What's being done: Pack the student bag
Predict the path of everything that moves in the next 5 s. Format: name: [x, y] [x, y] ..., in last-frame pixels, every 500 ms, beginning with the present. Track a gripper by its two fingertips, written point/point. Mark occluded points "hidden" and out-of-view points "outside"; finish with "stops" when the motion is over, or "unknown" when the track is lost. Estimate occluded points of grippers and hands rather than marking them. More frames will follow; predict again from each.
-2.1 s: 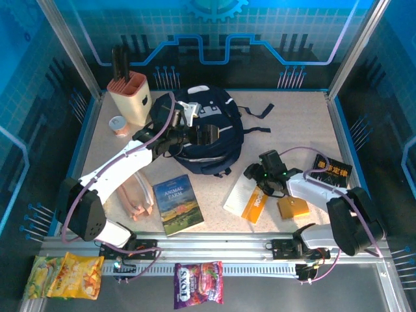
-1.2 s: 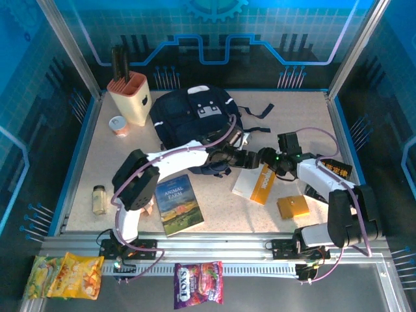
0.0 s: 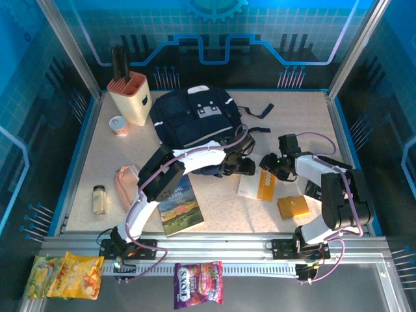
white and orange notebook: [257, 177] [259, 177] [259, 177] [259, 176] [257, 172] [238, 148] [210, 127] [207, 121] [210, 122] [227, 125] [245, 115]
robot's left gripper: [239, 172]/[250, 173] [241, 173]/[250, 173] [249, 167]/[255, 167] [247, 171]/[251, 170] [249, 170]/[249, 170] [232, 141]/[233, 141] [203, 127]/[203, 127] [200, 123]/[200, 123] [200, 121]/[200, 121] [192, 135]/[201, 126] [189, 135]/[208, 132]
robot's right gripper: [263, 166]/[272, 172] [263, 165]/[272, 172] [264, 165]/[272, 172] [265, 166]/[272, 172] [265, 166]/[273, 173] [265, 152]/[274, 162] [240, 141]/[247, 156] [220, 131]/[225, 145] [221, 131]/[222, 137] [233, 134]/[233, 134] [251, 119]/[251, 119]

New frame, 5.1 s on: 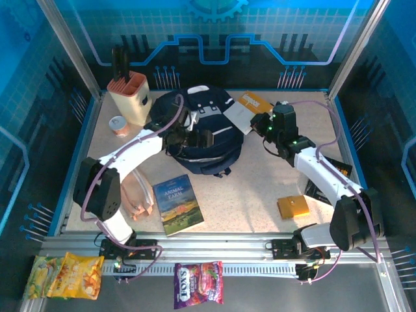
white and orange notebook: [248, 112] [265, 120] [271, 127] [276, 131] [259, 136] [245, 136] [234, 131] [223, 127] hidden hidden hidden
navy blue backpack: [198, 129] [198, 129] [198, 129] [198, 129] [205, 133] [209, 134] [210, 135] [212, 135] [211, 135] [211, 135] [222, 129]
robot's left gripper: [191, 141]/[210, 141] [208, 141]/[219, 149] [210, 140]/[216, 146] [214, 140]/[214, 141] [216, 115]/[217, 115] [225, 116]/[225, 117] [225, 114]/[225, 114] [220, 111]/[221, 111] [207, 128]/[224, 131] [180, 144]/[200, 140] [195, 134]/[214, 132]
robot's right gripper: [254, 119]/[254, 120] [269, 129]/[269, 129] [277, 136]/[277, 136] [281, 140]/[281, 141] [273, 148]/[273, 148] [244, 144]/[244, 144] [224, 130]/[226, 134] [235, 138]/[242, 151] [267, 141]/[281, 154] [259, 142]/[276, 153] [228, 151]/[247, 154]

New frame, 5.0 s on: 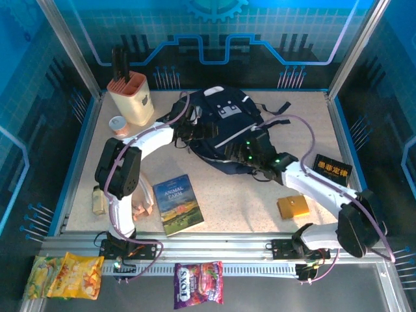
Animal Farm book: [178, 205] [178, 205] [178, 204] [182, 188] [183, 185] [183, 185] [185, 182] [186, 179] [187, 173] [184, 147] [195, 120]
robot's left gripper: [195, 135]/[214, 132] [172, 130]/[191, 123] [148, 140]/[165, 128] [150, 151]/[166, 139] [156, 176]/[171, 164] [162, 183]/[174, 174] [166, 184]/[176, 176] [174, 174]/[179, 170] [178, 172]/[179, 171] [173, 146]/[174, 145] [187, 123]/[187, 122]
robot's right gripper: [230, 150]/[249, 154] [189, 178]/[206, 172] [179, 192]/[194, 181] [185, 175]/[199, 166] [189, 178]/[203, 174] [197, 178]/[205, 177] [196, 178]/[204, 177] [198, 176]/[205, 175] [198, 174]/[208, 174] [213, 138]/[224, 147] [224, 127]/[229, 142]

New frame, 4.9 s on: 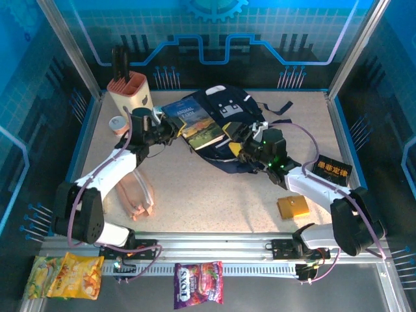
Animal Farm book: [194, 123] [199, 109] [202, 107] [206, 106] [243, 108] [280, 121] [291, 129] [294, 132] [292, 136] [257, 133] [223, 125]
robot's left gripper: [185, 125]/[185, 123] [193, 111]/[193, 109] [197, 106]/[197, 104] [198, 111]/[198, 106] [212, 116]/[225, 108] [237, 127]/[253, 136] [237, 140]/[248, 149] [240, 142]/[241, 143] [237, 125]/[237, 126] [235, 114]/[235, 114] [228, 109]/[228, 109]
robot's right gripper: [225, 128]/[230, 144] [209, 108]/[212, 124] [206, 107]/[208, 120] [216, 116]/[216, 117] [246, 118]/[247, 119] [284, 130]/[285, 132] [292, 139]/[293, 140] [293, 141]/[294, 142] [296, 149]/[297, 150] [257, 143]/[258, 145] [231, 129]/[232, 131]

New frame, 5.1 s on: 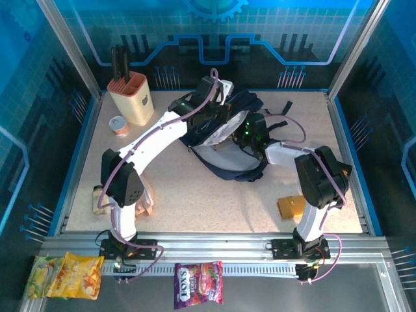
black book with orange title: [328, 181] [328, 181] [328, 181] [328, 181] [326, 180] [323, 178] [295, 171] [280, 168] [280, 167] [277, 165] [273, 160]
navy blue backpack: [222, 135] [212, 134] [200, 135] [195, 136] stops
robot's left gripper: [227, 109]/[227, 109] [220, 109]/[220, 109] [198, 131]/[211, 134] [193, 136]/[213, 138] [198, 133]/[218, 135] [208, 135]/[227, 135] [231, 149]/[249, 149] [244, 150]/[259, 151] [254, 155]/[265, 157] [251, 161]/[261, 163] [248, 168]/[258, 168]
robot's right gripper: [227, 127]/[229, 131] [228, 132]/[235, 144] [270, 143]/[284, 157] [306, 158]/[325, 174] [309, 166]/[327, 182] [300, 163]/[317, 178] [260, 152]/[277, 164] [273, 144]/[288, 157] [276, 158]/[290, 172] [276, 153]/[289, 166] [274, 147]/[286, 158]

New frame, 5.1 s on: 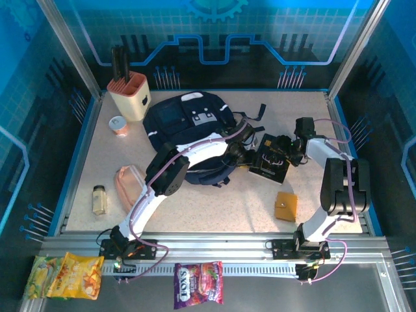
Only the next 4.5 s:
robot's left gripper: [248, 167]/[258, 167] [250, 163]/[261, 162] [253, 163]/[260, 161] [262, 159]/[270, 156] [251, 161]/[260, 159] [248, 161]/[260, 159] [249, 162]/[260, 159] [252, 163]/[262, 160] [250, 162]/[259, 160] [251, 163]/[258, 161]
robot's right gripper: [273, 148]/[286, 159] [270, 151]/[283, 162] [272, 150]/[283, 162] [271, 149]/[282, 162] [271, 151]/[282, 163] [270, 152]/[282, 163] [267, 150]/[278, 162] [268, 151]/[278, 162] [278, 159]/[292, 166] [274, 162]/[285, 168]

